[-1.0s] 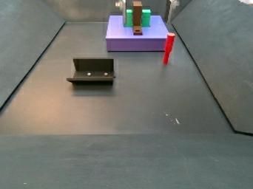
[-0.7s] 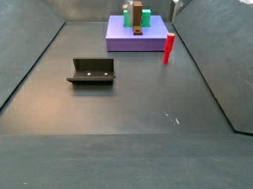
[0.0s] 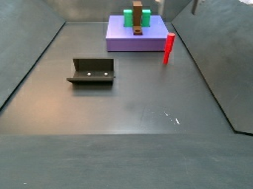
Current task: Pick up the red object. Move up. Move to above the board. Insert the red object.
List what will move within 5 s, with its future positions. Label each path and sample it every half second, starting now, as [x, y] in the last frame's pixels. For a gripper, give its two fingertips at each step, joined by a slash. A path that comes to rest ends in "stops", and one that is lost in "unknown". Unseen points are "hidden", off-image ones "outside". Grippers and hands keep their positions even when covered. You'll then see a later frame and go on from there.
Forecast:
red cylindrical peg: [169, 48] [169, 48] [169, 48] [169, 48] [169, 48] [169, 48] [170, 48] [169, 47] [168, 46] [171, 33] [179, 2]
gripper: [160, 14]/[191, 13] [162, 24]/[191, 24] [161, 31]/[188, 30] [158, 38]/[185, 37] [156, 42]/[182, 41] [155, 44]/[181, 43] [163, 43]/[175, 43] [162, 43]/[174, 42] [161, 42]/[173, 42] [163, 29]/[176, 29] outside

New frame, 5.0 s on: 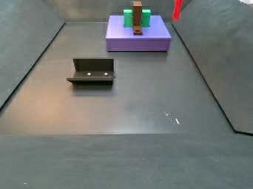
red cylindrical peg: [179, 2] hidden hidden hidden hidden [140, 1] [137, 12] [137, 15] [138, 15] [138, 15] [138, 19]
gripper: outside outside outside outside outside outside [130, 7]/[141, 7] [130, 10]/[141, 10] [131, 10]/[142, 10] [132, 10]/[143, 10] [133, 14]/[143, 14]

